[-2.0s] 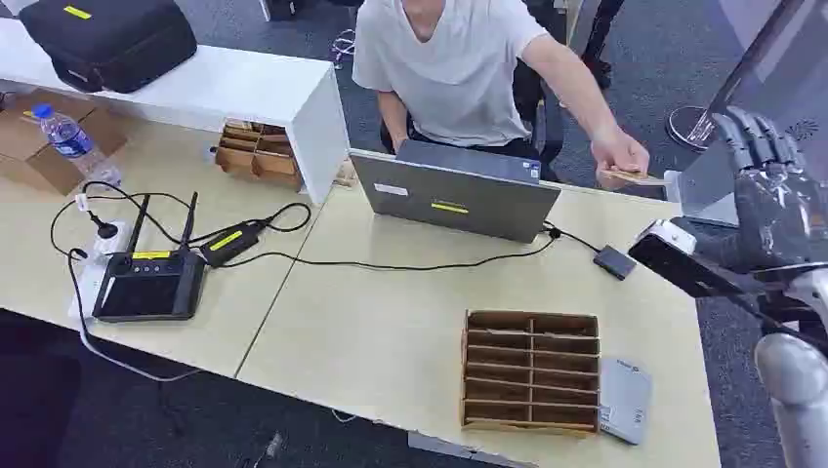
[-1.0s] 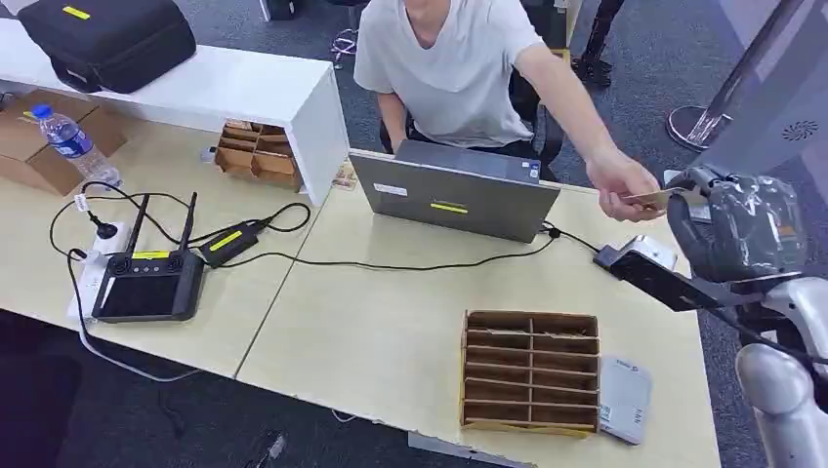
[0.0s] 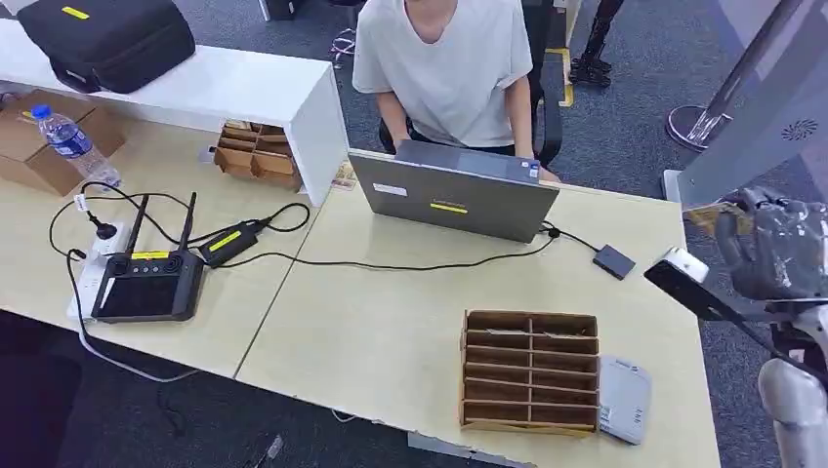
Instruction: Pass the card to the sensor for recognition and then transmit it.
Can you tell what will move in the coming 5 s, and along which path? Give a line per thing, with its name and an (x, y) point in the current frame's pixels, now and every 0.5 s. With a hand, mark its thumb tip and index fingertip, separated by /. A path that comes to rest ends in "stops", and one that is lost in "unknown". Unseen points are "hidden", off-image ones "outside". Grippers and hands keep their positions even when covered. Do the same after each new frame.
yellow printed card: (715, 216) (690, 251) (664, 297) (640, 345) (651, 362) (634, 390) (617, 419) (608, 412) (611, 346) (620, 249) (628, 151)
wooden slotted organizer: (530, 371) (530, 371) (530, 371) (530, 371) (530, 371) (530, 371) (524, 371) (518, 371) stops
five-fingered robot hand: (724, 215)/(724, 199) (699, 250)/(695, 237) (673, 300)/(665, 287) (649, 349)/(643, 339) (655, 363)/(649, 353) (639, 390)/(634, 379) (615, 421)/(611, 409) (609, 415)/(604, 402) (617, 351)/(614, 338) (621, 255)/(621, 238) (626, 159)/(629, 139)
human hand on the right: (536, 173)/(549, 184) (539, 175)/(554, 184) (541, 175)/(556, 184) (530, 168)/(543, 181) (525, 159)/(538, 181) (524, 157)/(537, 180) (452, 90)/(446, 106) (425, 66)/(416, 79) (455, 60)/(449, 69) (505, 96)/(521, 104) (555, 132)/(594, 138)
human hand on the left: (410, 146)/(408, 160) (411, 145)/(408, 160) (411, 145)/(409, 160) (408, 145)/(405, 160) (442, 147)/(441, 162) (446, 146)/(445, 161) (502, 114)/(496, 125) (513, 49)/(519, 61) (510, 50)/(517, 60) (515, 55)/(518, 68) (520, 61)/(520, 76)

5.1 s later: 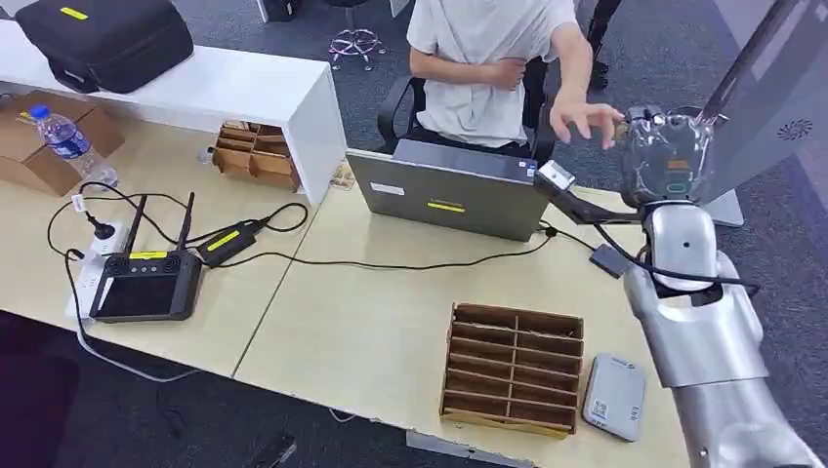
yellow printed card: (630, 132) (613, 129) (428, 111) (354, 164) (344, 173) stops
yellow printed card: (550, 340) (550, 340) (550, 340) (550, 340) (550, 340) (550, 340) (550, 340) (550, 339) (551, 335) (552, 330) (555, 324)
five-fingered robot hand: (627, 140)/(630, 119) (612, 137)/(616, 103) (596, 177)/(602, 87) (593, 253)/(613, 171) (596, 311)/(610, 232) (593, 353)/(590, 270) (575, 371)/(561, 290) (555, 384)/(535, 305) (551, 376)/(532, 297) (546, 369)/(528, 289) (557, 361)/(542, 281)
human hand on the right: (565, 140)/(608, 145) (564, 155)/(600, 140) (442, 106)/(436, 116) (365, 150)/(358, 159) (362, 152)/(355, 163) (357, 155)/(351, 168) (341, 166)/(332, 183) (345, 158)/(337, 173) (375, 115)/(365, 129) (404, 73)/(393, 84) (408, 69)/(396, 80)
human hand on the left: (521, 62)/(520, 78) (519, 69)/(520, 81) (515, 69)/(519, 79) outside outside (470, 89)/(477, 96) outside outside outside outside outside

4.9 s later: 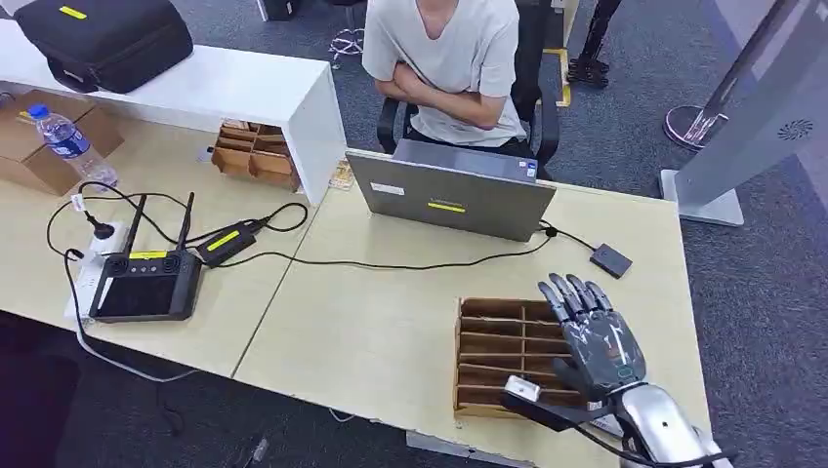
five-fingered robot hand: (556, 363)/(541, 283) (559, 352)/(545, 274) (559, 349)/(544, 271) (555, 350)/(542, 272) (555, 345)/(545, 266) (557, 342)/(547, 263) (558, 340)/(547, 261) (558, 340)/(547, 261) (560, 335)/(551, 255) (558, 315)/(551, 293) (560, 310)/(555, 295)
human hand on the right: (405, 69)/(393, 80) (419, 72)/(408, 81) (457, 128)/(452, 138) (476, 140)/(468, 150) stops
human hand on the left: outside outside (420, 143)/(410, 153) (397, 146)/(380, 152) stops

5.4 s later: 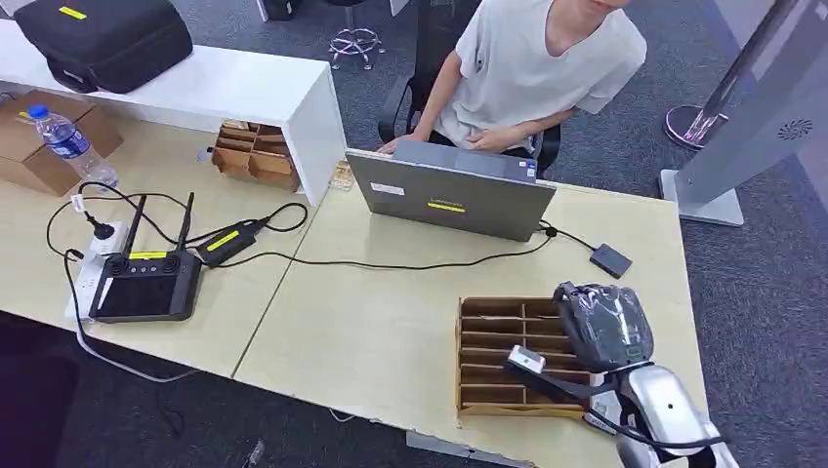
five-fingered robot hand: (563, 306)/(558, 296) (558, 312)/(551, 278) (557, 327)/(552, 255) (551, 336)/(544, 258) (547, 337)/(539, 260) (540, 337)/(532, 260) (539, 336)/(528, 260) (542, 323)/(529, 257) (539, 306)/(531, 288) (540, 299)/(535, 290) (546, 297)/(539, 273)

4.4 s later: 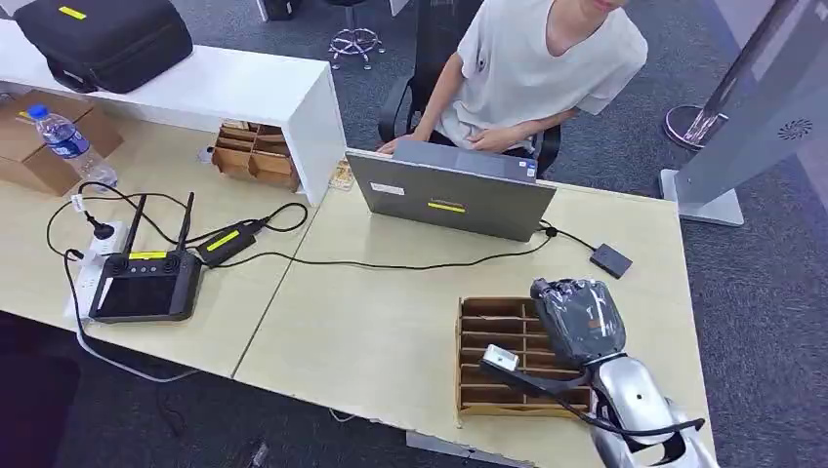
yellow printed card: hidden (555, 322) (555, 322) (555, 322) (555, 322) (555, 322) (555, 320) (558, 312) (561, 306) stops
five-fingered robot hand: (538, 301)/(534, 292) (547, 291)/(540, 279) (543, 321)/(536, 246) (556, 331)/(546, 253) (564, 332)/(556, 254) (565, 332)/(557, 253) (561, 328)/(551, 252) (557, 313)/(548, 278) (555, 304)/(547, 297) (558, 304)/(550, 296) (560, 297)/(554, 288)
human hand on the right: (471, 137)/(464, 147) (471, 137)/(464, 147) (472, 138)/(466, 147) (474, 139)/(468, 148) (473, 140)/(467, 149) (471, 140)/(466, 149) (472, 140)/(467, 149) (473, 140)/(467, 149) (477, 142)/(470, 150) (463, 134)/(455, 143) (573, 137)/(559, 158)

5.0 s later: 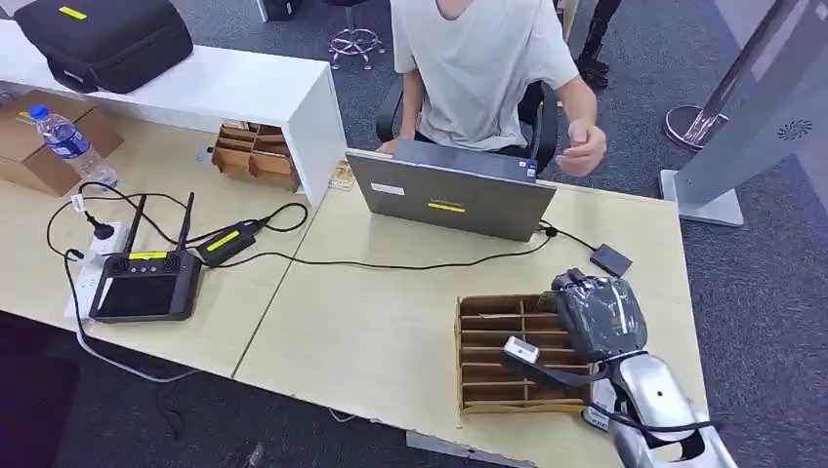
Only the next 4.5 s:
yellow printed card: (563, 303) (585, 342) (608, 381) (606, 376) (605, 369) (607, 360) (605, 257) (591, 182) (571, 167) (551, 153)
five-fingered robot hand: (560, 297)/(554, 288) (577, 272)/(569, 262) (594, 247)/(585, 237) (591, 252)/(582, 241) (596, 252)/(586, 241) (603, 270)/(590, 259) (598, 292)/(586, 268) (581, 311)/(567, 271) (560, 334)/(543, 281) (539, 357)/(518, 291)
human hand on the right: (573, 137)/(559, 158) (591, 155)/(572, 177) (608, 173)/(585, 197) (606, 200)/(588, 217) (597, 263)/(589, 282) (601, 318)/(590, 321) (610, 243)/(597, 245) (600, 177)/(589, 186) (583, 163)/(570, 173) (566, 150)/(551, 160)
human hand on the left: (395, 146)/(379, 153) (395, 146)/(379, 153) (395, 146)/(379, 153) (395, 146)/(379, 153) (395, 146)/(379, 153) (395, 146)/(379, 153) (395, 146)/(379, 153) (391, 148)/(375, 155) (385, 151)/(369, 158) (379, 154)/(362, 162)

